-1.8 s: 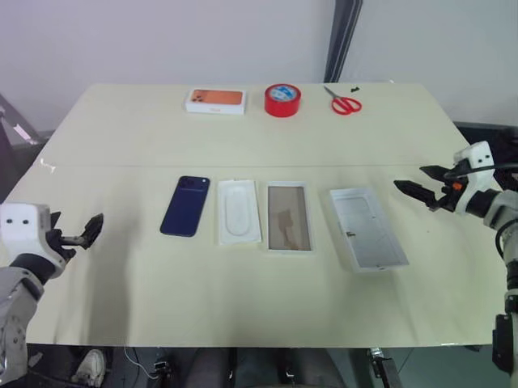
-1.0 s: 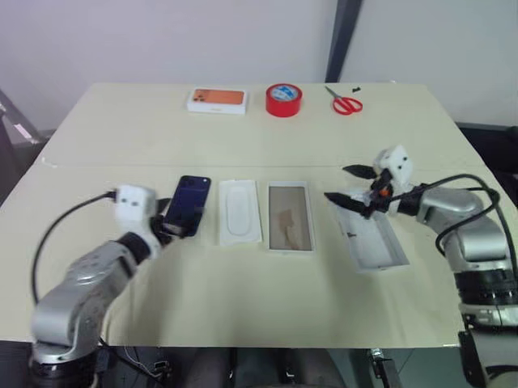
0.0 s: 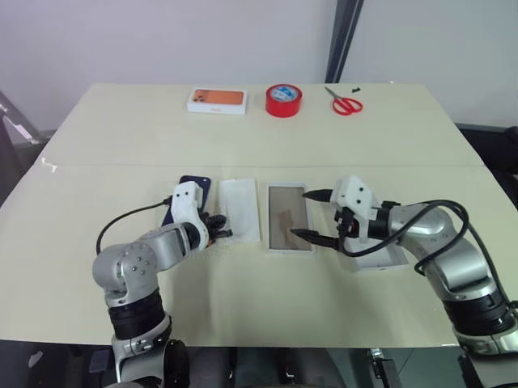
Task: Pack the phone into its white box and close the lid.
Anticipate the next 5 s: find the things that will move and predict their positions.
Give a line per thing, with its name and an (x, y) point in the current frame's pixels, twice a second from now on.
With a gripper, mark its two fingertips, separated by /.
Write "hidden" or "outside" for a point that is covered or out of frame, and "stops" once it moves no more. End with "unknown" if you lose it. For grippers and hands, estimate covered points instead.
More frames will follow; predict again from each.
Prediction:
white insert tray: (239, 210) (232, 199) (226, 187) (228, 181) (242, 190) (257, 198) (259, 203) stops
white box base with brown interior: (290, 217) (279, 215) (268, 213) (259, 206) stops
left gripper: (226, 218)/(231, 233) (219, 207)/(222, 222) (211, 195)/(213, 210) (214, 189)/(214, 205) (229, 195)/(230, 210) (243, 201)/(246, 215) (238, 198)/(237, 207) (225, 188)/(217, 191) (209, 211)/(198, 205) (204, 232)/(193, 222) (207, 233)/(195, 223)
right gripper: (290, 230)/(302, 195) (276, 237)/(285, 213) (262, 243)/(268, 231) (255, 242)/(257, 234) (271, 242)/(274, 226) (287, 243)/(290, 217) (287, 232)/(290, 211) (283, 214)/(285, 204) (265, 200)/(266, 195) (257, 199)/(258, 194) (254, 209)/(255, 204)

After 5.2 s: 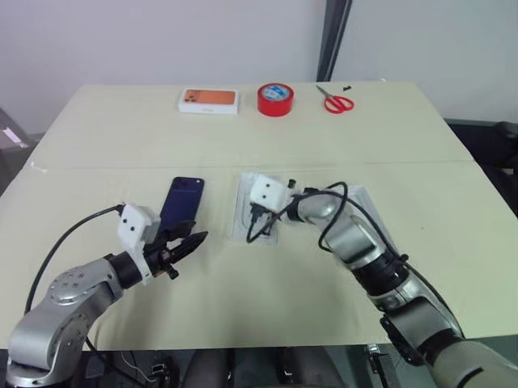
dark blue phone: (185, 206) (185, 206) (185, 206) (185, 206) (185, 206) (200, 210) (209, 214) (207, 213) (206, 211) (213, 199) (220, 187)
white insert tray: (256, 206) (256, 206) (256, 206) (256, 206) (257, 206) (262, 206) (269, 207) stops
white box base with brown interior: (256, 208) (256, 208) (256, 208) (256, 208) (257, 208) (262, 208) (269, 209) stops
left gripper: (208, 232)/(196, 222) (197, 224)/(185, 215) (189, 216)/(174, 211) (164, 202)/(134, 207) (180, 190)/(163, 204) (198, 206)/(185, 217) (211, 217)/(201, 226) (208, 216)/(200, 226) (206, 211)/(202, 220) (209, 200)/(206, 208) (211, 190)/(210, 196)
right gripper: (251, 215)/(252, 210) (253, 226)/(254, 221) (270, 214)/(273, 210) (258, 209)/(261, 205) (228, 205)/(230, 201) (227, 217)/(228, 212) (228, 226)/(228, 221) (226, 228)/(226, 222) (228, 226)/(228, 221) (240, 215)/(241, 210) (253, 204)/(255, 200)

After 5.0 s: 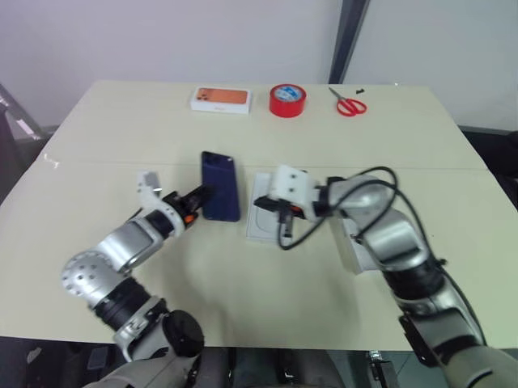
dark blue phone: (220, 187) (262, 196) (268, 205) (267, 207) (269, 207) (274, 213) (285, 236) (291, 239) stops
white insert tray: (269, 207) (267, 208) (267, 208) (267, 208) (269, 208) (275, 214) (285, 237) (291, 240) stops
white box base with brown interior: (269, 209) (267, 209) (267, 209) (267, 209) (269, 209) (275, 215) (285, 238) (291, 240) stops
white box lid with blue phone picture: (367, 229) (367, 229) (367, 229) (367, 229) (367, 229) (367, 229) (367, 229) (367, 229) (369, 230) (363, 222) (289, 188)
left gripper: (211, 190)/(210, 196) (254, 196)/(252, 202) (269, 196)/(255, 206) (259, 186)/(253, 189) (228, 202)/(223, 200) (253, 213)/(247, 209) (262, 234)/(256, 229) (268, 239)/(261, 234) (249, 240)/(245, 230) (250, 239)/(246, 229) (224, 202)/(217, 195)
right gripper: (253, 204)/(255, 200) (287, 209)/(290, 205) (287, 205)/(290, 202) (291, 204)/(293, 200) (293, 207)/(295, 203) (294, 215)/(295, 210) (308, 240)/(309, 235) (323, 233)/(326, 229) (338, 233)/(358, 220) (338, 235)/(338, 227) (272, 185)/(281, 187)

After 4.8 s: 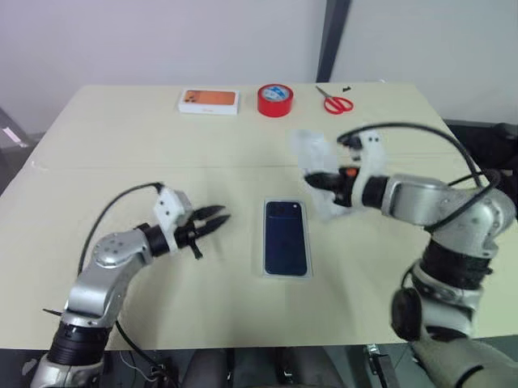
white box lid with blue phone picture: (323, 174) (237, 210) (258, 223) (274, 230) (282, 232) (291, 234) (296, 236) (297, 237) (295, 239) (296, 243) (297, 243)
left gripper: (231, 215)/(225, 207) (213, 183)/(206, 177) (249, 204)/(243, 196) (276, 220)/(271, 212) (273, 225)/(268, 218) (270, 230)/(264, 223) (269, 233)/(263, 226) (268, 232)/(263, 226) (266, 230)/(262, 223) (253, 229)/(247, 224) (253, 230)/(248, 224)
right gripper: (304, 178)/(311, 177) (224, 195)/(237, 202) (264, 190)/(273, 191) (297, 191)/(302, 189) (305, 205)/(309, 202) (313, 219)/(315, 214) (318, 228)/(320, 223) (318, 229)/(320, 224) (316, 228)/(318, 223) stops

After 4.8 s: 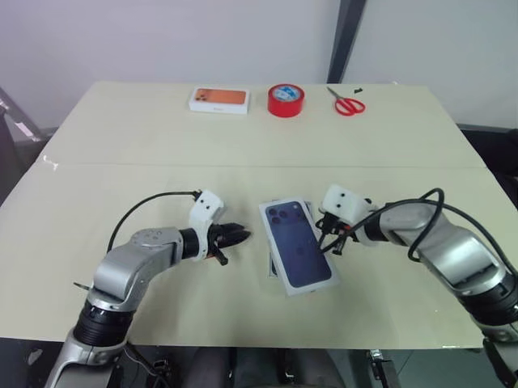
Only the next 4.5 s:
white box lid with blue phone picture: (299, 245) (294, 241) (290, 237) (291, 234) (295, 234) (295, 235) (294, 236) (294, 237) stops
left gripper: (251, 233)/(245, 227) (257, 225)/(251, 220) (264, 218)/(257, 213) (267, 215)/(261, 210) (268, 216)/(262, 211) (266, 216)/(259, 211) (260, 210)/(253, 206) (254, 205)/(248, 200) (255, 195)/(248, 191) (242, 193)/(236, 189)
right gripper: (315, 226)/(317, 221) (314, 227)/(317, 222) (314, 228)/(316, 223) (316, 226)/(317, 221) (317, 225)/(319, 220) (321, 225)/(322, 221) (329, 224)/(331, 220) (337, 223)/(339, 220) (335, 222)/(338, 219) (340, 211)/(342, 208)

